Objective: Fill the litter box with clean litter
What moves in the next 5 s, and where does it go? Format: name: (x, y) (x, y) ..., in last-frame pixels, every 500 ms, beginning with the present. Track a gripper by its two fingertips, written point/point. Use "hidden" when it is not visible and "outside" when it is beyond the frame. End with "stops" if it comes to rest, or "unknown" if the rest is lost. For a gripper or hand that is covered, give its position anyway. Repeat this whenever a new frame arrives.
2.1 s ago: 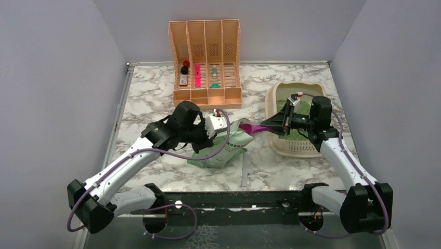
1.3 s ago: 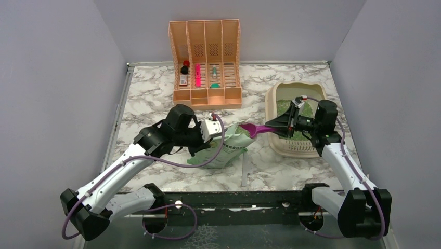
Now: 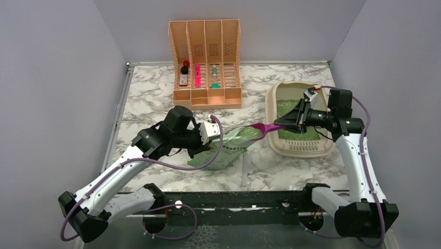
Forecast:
purple plastic scoop: (259, 130) (258, 129) (255, 131) (254, 133) (257, 132) (263, 131) (265, 128) (269, 122) (278, 114) (293, 102) (303, 95)
robot's right gripper: (275, 122)/(276, 124) (274, 121)/(275, 123) (271, 122)/(273, 124) (265, 126)/(266, 129) (275, 127)/(274, 130) (284, 126)/(282, 129) (287, 123)/(285, 126) (291, 119)/(289, 123) (301, 112)/(299, 116) (315, 102)/(313, 106) (322, 97)/(320, 100)

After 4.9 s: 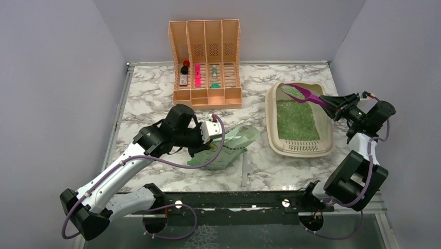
purple plastic scoop: (302, 94) (306, 98) (307, 100) (303, 100) (301, 102) (300, 102) (300, 98) (297, 106) (297, 119) (304, 128) (306, 126)
robot's right gripper: (321, 97)/(319, 100) (322, 100)/(321, 104) (323, 103)/(322, 107) (318, 99)/(318, 102) (315, 99)/(316, 103) (315, 101)/(317, 104) (315, 94)/(316, 98) (310, 105)/(312, 109) (309, 116)/(311, 120) (312, 127)/(315, 131) (330, 121)/(334, 124)

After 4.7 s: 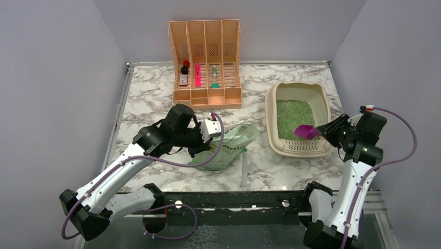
purple plastic scoop: (309, 131) (304, 122) (297, 113) (280, 109) (270, 115) (267, 122) (262, 128) hidden hidden hidden (236, 134)
robot's right gripper: (319, 128)/(322, 132) (324, 116)/(328, 119) (314, 110)/(316, 113) (300, 103)/(301, 105) (291, 109)/(292, 111) (287, 115)/(289, 117) (283, 119)/(285, 121) (255, 127)/(258, 128) (232, 132)/(236, 132) (234, 132)/(239, 132) (235, 127)/(240, 127)

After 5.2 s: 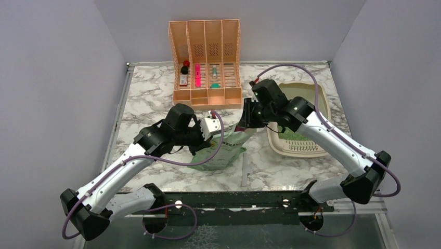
purple plastic scoop: (236, 134) hidden hidden hidden (245, 132) (247, 128) (249, 130) (253, 127) stops
robot's right gripper: (240, 125)/(245, 125) (228, 133)/(232, 133) (233, 134)/(235, 136) (250, 129)/(250, 131) (255, 128)/(255, 131) (257, 118)/(258, 121) (260, 123)/(260, 126) (269, 119)/(269, 122) (271, 117)/(271, 119) (270, 122)/(270, 124) (271, 122)/(270, 124)

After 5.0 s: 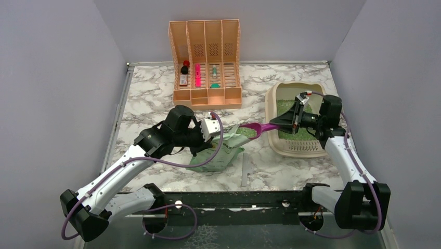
purple plastic scoop: (255, 129) (255, 131) (255, 130) (255, 130) (257, 129) (260, 128) (263, 128) (263, 130) (264, 130) (265, 128) (267, 126)
robot's right gripper: (271, 122)/(270, 124) (270, 123)/(270, 126) (271, 123)/(271, 126) (271, 121)/(270, 124) (273, 121)/(272, 124) (278, 121)/(277, 124) (283, 123)/(282, 126) (284, 124)/(283, 127) (285, 124)/(284, 127) (286, 122)/(285, 125) (289, 121)/(288, 124)

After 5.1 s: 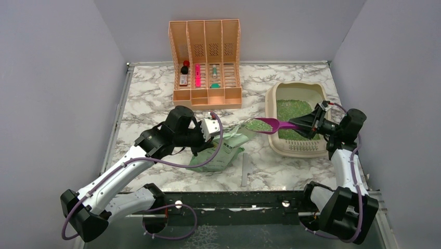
purple plastic scoop: (268, 125) (275, 120) (285, 114) (298, 105) (309, 100) (310, 102) (311, 107) (311, 111) (311, 112) (309, 114) (306, 121)
robot's right gripper: (290, 120)/(288, 124) (295, 117)/(293, 120) (305, 113)/(303, 116) (319, 105)/(317, 109) (327, 102)/(325, 105) (329, 104)/(328, 107) (326, 112)/(326, 115) (331, 107)/(331, 110) (332, 106)/(331, 110) (323, 117)/(323, 120) (318, 123)/(318, 127)

